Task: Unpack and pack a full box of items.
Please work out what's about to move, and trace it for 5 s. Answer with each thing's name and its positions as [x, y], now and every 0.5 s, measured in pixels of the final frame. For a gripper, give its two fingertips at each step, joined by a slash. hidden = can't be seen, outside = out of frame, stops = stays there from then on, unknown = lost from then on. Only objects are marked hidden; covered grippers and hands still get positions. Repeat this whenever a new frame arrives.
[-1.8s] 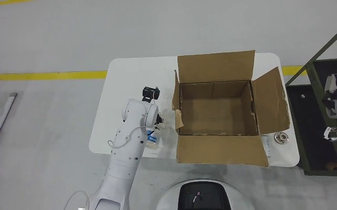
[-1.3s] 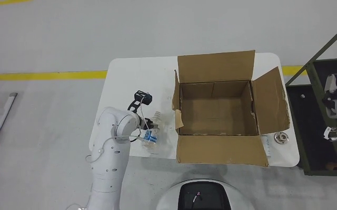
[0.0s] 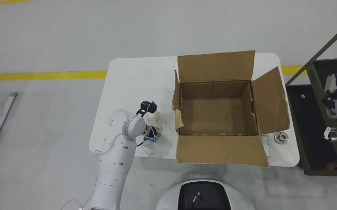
clear bottle with blue and white label: [153, 130] [152, 129] [150, 104] [148, 82] [152, 70] [174, 60] [207, 65] [220, 72] [232, 78] [237, 90] [237, 104]
robot's left gripper: [138, 126]/[161, 136] [145, 129]/[156, 133] [138, 108]/[150, 109] [145, 82]/[158, 84] [145, 82]/[157, 84] [172, 59]/[184, 62] [197, 71]/[209, 71] [215, 72]/[231, 71] [229, 88]/[247, 86] [227, 94]/[245, 92] [229, 110]/[248, 109]
robot's right gripper: [332, 74]/[332, 73] [332, 74]/[332, 73] [326, 74]/[326, 74] [327, 63]/[327, 62] [299, 69]/[300, 69] [315, 62]/[315, 61] outside outside outside outside outside

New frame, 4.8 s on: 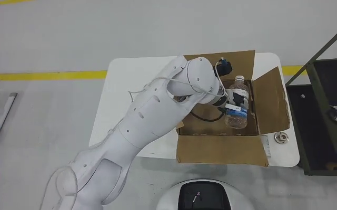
clear bottle with blue and white label: [237, 103] [235, 104] [228, 111] [217, 111] [214, 111] [203, 116] [197, 118] [198, 118] [201, 119] stops
robot's left gripper: [229, 109]/[248, 108] [225, 110]/[244, 109] [217, 116]/[235, 115] [206, 115]/[221, 116] [200, 117]/[220, 118] [196, 111]/[232, 114] [205, 83]/[246, 83] [191, 74]/[231, 71] [185, 85]/[226, 80] [186, 77]/[226, 73] [140, 68]/[177, 58]
robot's right gripper: outside outside outside outside outside outside outside outside [334, 56]/[335, 56] [326, 61]/[326, 61] [324, 81]/[325, 81]

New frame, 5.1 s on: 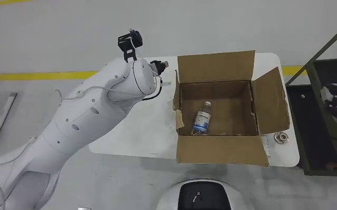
small white spray bottle: [265, 143] [265, 143] [265, 143] [265, 143] [265, 143] [265, 143] [265, 143] [265, 143] [265, 143] [306, 114] [314, 86]
robot's left gripper: [134, 74]/[169, 64] [127, 83]/[161, 73] stops
robot's right gripper: [323, 87]/[323, 87] [315, 104]/[315, 104] [298, 129]/[298, 129] [295, 132]/[295, 132] [273, 140]/[288, 136] [267, 142]/[278, 140] [261, 143]/[276, 142] [258, 145]/[274, 143] [263, 145]/[271, 145] [301, 113]/[307, 115] [332, 78]/[333, 79]

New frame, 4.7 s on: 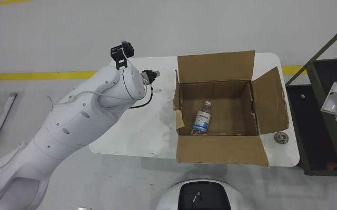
clear bottle with blue and white label: [202, 119] [202, 119] [202, 119] [202, 119] [202, 119] [201, 119] [197, 118] [194, 118] stops
small white spray bottle: [332, 96] [302, 79] [270, 90] [238, 102] [225, 109] [218, 113] [213, 115] [219, 106] [223, 106] [218, 113] [210, 118]
robot's right gripper: [332, 94]/[336, 97] [295, 84]/[296, 83] [233, 105]/[240, 103] [228, 108]/[236, 106] [222, 116]/[229, 116] [213, 116]/[221, 117] [209, 118]/[217, 117] [209, 113]/[220, 113] [226, 107]/[235, 108] [209, 116]/[219, 116] [206, 109]/[219, 109]

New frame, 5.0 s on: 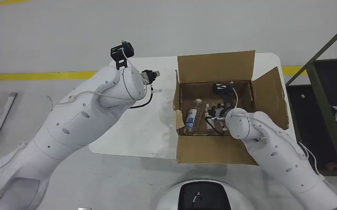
round metal flange: [281, 138] [281, 138] [281, 138] [281, 138] [281, 138] [281, 137] [280, 136] [280, 135] [298, 104] [308, 79] [259, 84]
robot's right gripper: [206, 109]/[219, 109] [277, 76]/[278, 76] [321, 128]/[321, 128] [284, 140]/[302, 136] [279, 140]/[295, 137] [278, 139]/[293, 137] [278, 138]/[291, 137] [281, 134]/[286, 134] [294, 104]/[297, 105] [329, 74]/[326, 76] [250, 85]/[251, 86]

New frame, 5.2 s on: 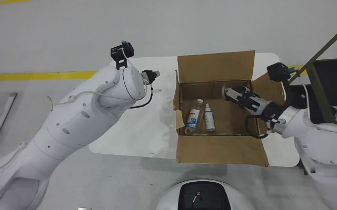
round metal flange: [225, 92] [224, 104] [223, 115] stops
robot's left gripper: [127, 83]/[161, 73] [127, 83]/[161, 73] [127, 83]/[161, 73] [127, 83]/[161, 73] [127, 83]/[161, 73] [127, 83]/[161, 73] [127, 83]/[161, 73] [127, 83]/[161, 73] [128, 83]/[161, 73] [161, 90]/[173, 91] [192, 94]/[193, 94]
robot's right gripper: [228, 92]/[231, 92] [223, 106]/[227, 106] [222, 112]/[226, 112] [217, 113]/[227, 113] [220, 101]/[226, 102] [264, 66]/[264, 66] [336, 85]/[336, 85] [262, 102]/[261, 102] [237, 115]/[238, 115] [252, 96]/[252, 96] [271, 83]/[271, 83]

